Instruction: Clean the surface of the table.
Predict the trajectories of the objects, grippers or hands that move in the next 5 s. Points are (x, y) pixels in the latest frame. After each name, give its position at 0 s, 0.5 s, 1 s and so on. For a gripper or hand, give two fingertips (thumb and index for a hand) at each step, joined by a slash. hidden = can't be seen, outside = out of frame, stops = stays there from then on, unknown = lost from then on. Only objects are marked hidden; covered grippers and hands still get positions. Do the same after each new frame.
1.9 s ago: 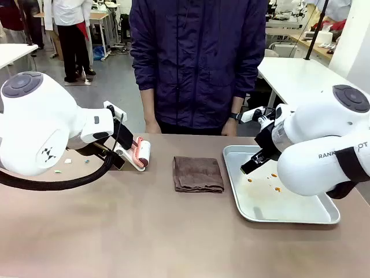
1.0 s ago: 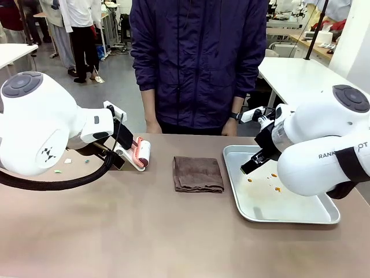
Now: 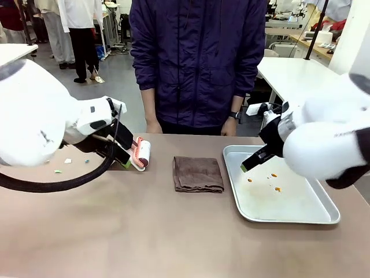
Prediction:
robot's left gripper: (127, 166)/(106, 156) (80, 142)/(58, 140) (19, 115)/(12, 130) (2, 121)/(8, 138) (13, 122)/(18, 140) (8, 120)/(13, 139) (33, 94)/(34, 109) (106, 103)/(96, 110) (109, 118)/(95, 125) (108, 121)/(92, 130) (114, 121)/(96, 131)
robot's right gripper: (262, 158)/(243, 168) (287, 161)/(266, 156) (326, 145)/(321, 120) (368, 173)/outside (367, 181)/(369, 155) (367, 179)/(369, 153) (341, 149)/(333, 131) (262, 143)/(244, 138) (254, 147)/(231, 142) (251, 148)/(228, 141) (242, 154)/(219, 148)

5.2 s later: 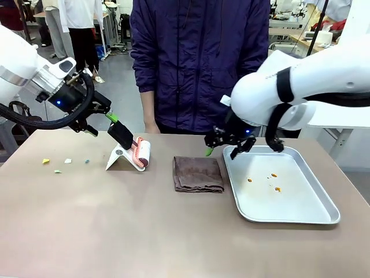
pink lint roller with black handle: (132, 144) (132, 144) (132, 144) (132, 144) (132, 144) (132, 144) (134, 143) (133, 139) (128, 123) (123, 107) (71, 123)
brown cloth: (198, 174) (198, 174) (198, 174) (198, 174) (198, 174) (198, 174) (200, 173) (201, 170) (199, 157) (197, 145) (235, 147)
robot's left gripper: (117, 122)/(99, 135) (123, 121)/(105, 136) (127, 121)/(110, 136) (128, 122)/(111, 137) (131, 122)/(114, 137) (129, 129)/(125, 132) (128, 130)/(123, 134) (126, 130)/(122, 134) (124, 121)/(120, 125) (107, 97)/(105, 102) (50, 110)/(51, 116)
robot's right gripper: (230, 159)/(207, 154) (219, 168)/(195, 165) (223, 173)/(198, 172) (220, 173)/(196, 171) (222, 176)/(198, 174) (210, 176)/(207, 176) (211, 174)/(202, 173) (207, 173)/(205, 173) (208, 166)/(206, 166) (199, 137)/(197, 135) (235, 160)/(235, 157)

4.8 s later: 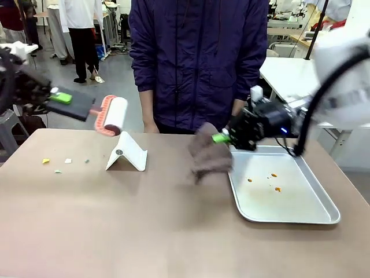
pink lint roller with black handle: (88, 111) (44, 141) (8, 155) (5, 157) (3, 160) (0, 162) stops
brown cloth: (210, 152) (271, 139) (320, 141) (325, 146) (330, 151) (335, 155) (335, 155) (333, 157) (319, 163) (312, 168) (302, 175)
hand on the right: outside (222, 138)/(226, 147) (223, 138)/(227, 147) (222, 138)/(226, 146) (221, 138)/(225, 146) (220, 138)/(225, 146) (220, 115)/(222, 126) (237, 117)/(256, 132) (235, 117)/(255, 132) stops
robot's left gripper: (73, 100)/(72, 106) (22, 132)/(24, 137) outside outside outside stops
robot's right gripper: (212, 142)/(211, 140) (276, 134)/(276, 131) (332, 137)/(333, 134) (344, 157)/(346, 155) (346, 152)/(347, 150) (346, 152)/(347, 150) (346, 152)/(348, 150) (346, 152)/(348, 150) (334, 158)/(335, 156) (315, 164)/(314, 163) (310, 168)/(308, 167)

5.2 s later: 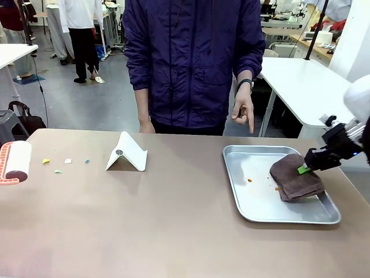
brown cloth: (297, 178) (278, 181) (260, 184) (253, 183) (253, 180) (272, 178) (295, 179) (286, 171) (277, 163) (278, 157) (294, 154)
hand on the left: (155, 137)/(150, 145) (150, 139)/(146, 148) (145, 141)/(141, 150) (144, 147)/(140, 155) (146, 137)/(142, 145) (165, 135)/(160, 143) (173, 136)/(168, 144) (172, 136)/(167, 144) stops
hand on the right: (233, 118)/(251, 133) (226, 127)/(237, 138) (220, 135)/(223, 144) (222, 141)/(225, 149) (224, 136)/(228, 143) (228, 136)/(232, 144) (236, 137)/(240, 145) (234, 137)/(238, 146) (232, 137)/(236, 146) stops
robot's right gripper: (303, 172)/(301, 172) (280, 176)/(278, 175) (259, 181)/(257, 181) (248, 181)/(246, 180) (253, 177)/(251, 177) (275, 177)/(273, 176) (301, 176)/(299, 176) (288, 166)/(287, 165) (277, 166)/(275, 165) (286, 147)/(286, 144) (321, 138)/(322, 135)

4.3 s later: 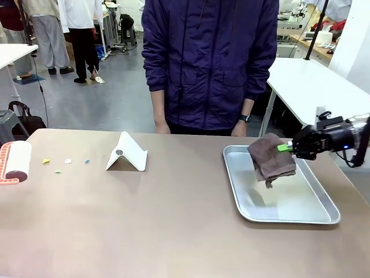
pink lint roller with black handle: (0, 162) (0, 162) (0, 162) (0, 162) (0, 162) (0, 162) (0, 163) (0, 162) (6, 161) (12, 159) (23, 156)
brown cloth: (272, 159) (288, 155) (304, 152) (316, 149) stops
robot's left gripper: outside outside outside outside outside outside outside outside outside outside (2, 152)/outside
robot's right gripper: (277, 154)/(276, 152) (308, 137)/(308, 135) (326, 140)/(327, 137) (323, 141)/(325, 138) stops

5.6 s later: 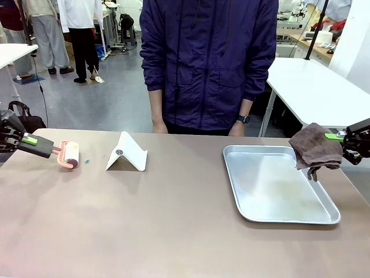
pink lint roller with black handle: (50, 150) (49, 140) (48, 130) (47, 119) (0, 149) (0, 159) (0, 159) (0, 159) (32, 134) (65, 115) (103, 122)
brown cloth: (316, 149) (316, 149) (316, 149) (316, 149) (316, 149) (316, 149) (316, 149) (316, 149) (272, 140) (232, 136) (210, 153)
light green paper scrap: hidden hidden hidden (83, 137) (13, 177) (9, 185) (9, 185) (9, 185) (57, 160) (95, 140) hidden
teal paper scrap: (87, 161) hidden hidden hidden (20, 145) (13, 153) (14, 153) (14, 153) (63, 133) (102, 118) hidden
robot's left gripper: (34, 144)/(31, 149) (53, 143)/(50, 147) (61, 141)/(58, 145) (25, 114)/(25, 119) outside outside outside outside outside (48, 100)/(47, 107) (98, 102)/(94, 107)
robot's right gripper: (323, 141)/(325, 138) (323, 141)/(325, 138) (323, 141)/(325, 138) (324, 141)/(325, 138) (324, 140)/(325, 138) (324, 140)/(325, 138) (324, 140)/(325, 138) (324, 140)/(325, 138) (307, 130)/(308, 127) (231, 125)/(231, 123) (203, 146)/(202, 144)

